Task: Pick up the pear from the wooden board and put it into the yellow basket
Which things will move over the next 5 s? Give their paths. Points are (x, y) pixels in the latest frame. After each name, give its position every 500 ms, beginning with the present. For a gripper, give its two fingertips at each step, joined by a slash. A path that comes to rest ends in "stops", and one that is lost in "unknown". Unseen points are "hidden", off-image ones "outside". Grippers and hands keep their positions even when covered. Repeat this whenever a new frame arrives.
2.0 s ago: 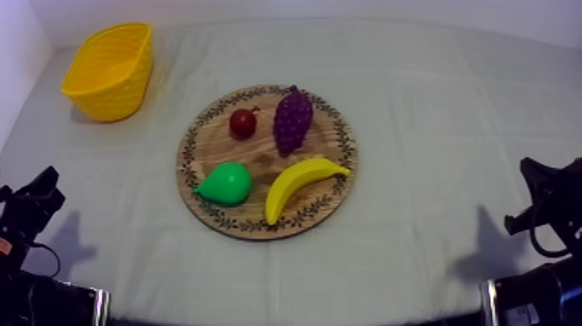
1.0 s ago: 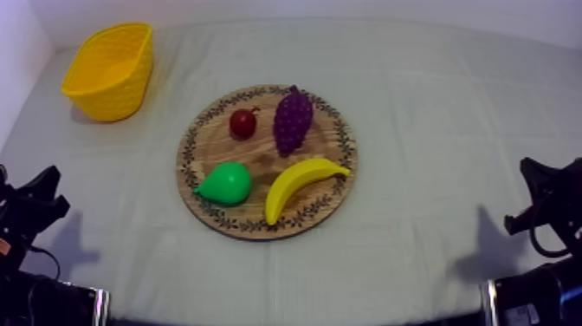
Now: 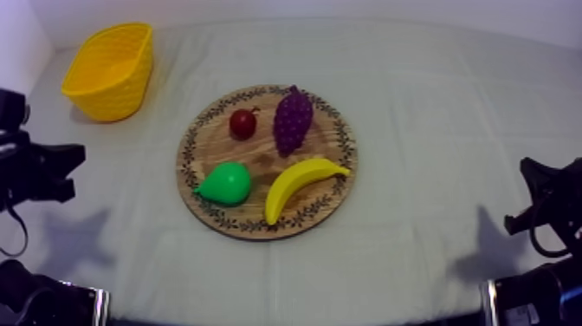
robot's left gripper: (84, 158)/(84, 158) (102, 119)/(102, 119) (159, 90)/(159, 90) (216, 85)/(216, 85) (228, 92)/(228, 92) (233, 100)/(233, 100) (220, 109)/(226, 135) (207, 106)/(224, 169) (212, 126)/(227, 186) (218, 150)/(232, 206) (218, 167)/(234, 220)

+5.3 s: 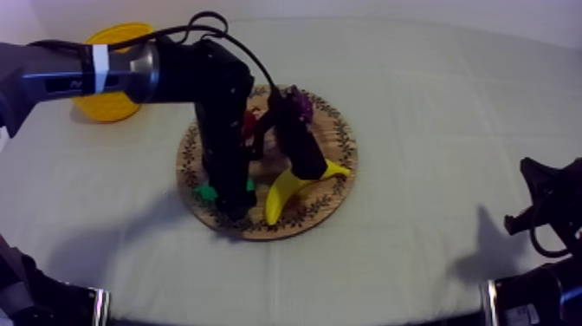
green pear: (228, 187) (232, 189) (234, 176) (233, 139) (230, 121) (230, 123) (227, 102) (178, 54) (133, 27) (95, 14) (89, 17)
robot's left gripper: (219, 172)/(235, 220) (222, 178)/(237, 214) (223, 170)/(238, 206) (219, 128)/(237, 166) (216, 107)/(240, 143) (208, 113)/(250, 134) (207, 110)/(255, 118) (161, 66)/(204, 66) (113, 36)/(151, 30) (80, 27)/(114, 20) (73, 27)/(104, 20)

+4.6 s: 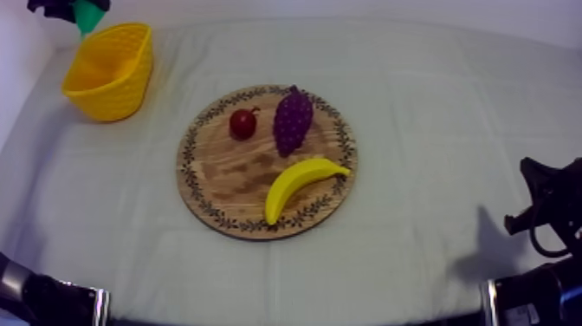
green pear: (88, 14) (89, 18) (99, 36) (104, 51) (118, 73) (109, 86) (111, 84) (116, 79) hidden hidden hidden
robot's left gripper: (75, 26)/(108, 18) (76, 29)/(106, 22) (86, 44)/(114, 39) (94, 62)/(121, 57) (93, 73)/(128, 66) (86, 70)/(127, 63) (78, 64)/(120, 56) (63, 59)/(106, 49) (45, 57)/(85, 46) (32, 61)/(67, 53) (23, 77)/(53, 71)

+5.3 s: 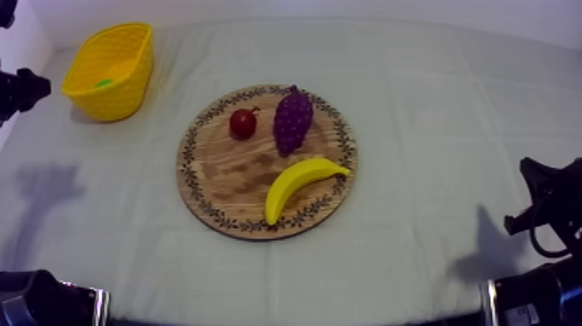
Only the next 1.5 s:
robot's left gripper: (21, 98)/(50, 93) (27, 134)/(49, 133) (43, 172)/(53, 170) (44, 181)/(49, 179)

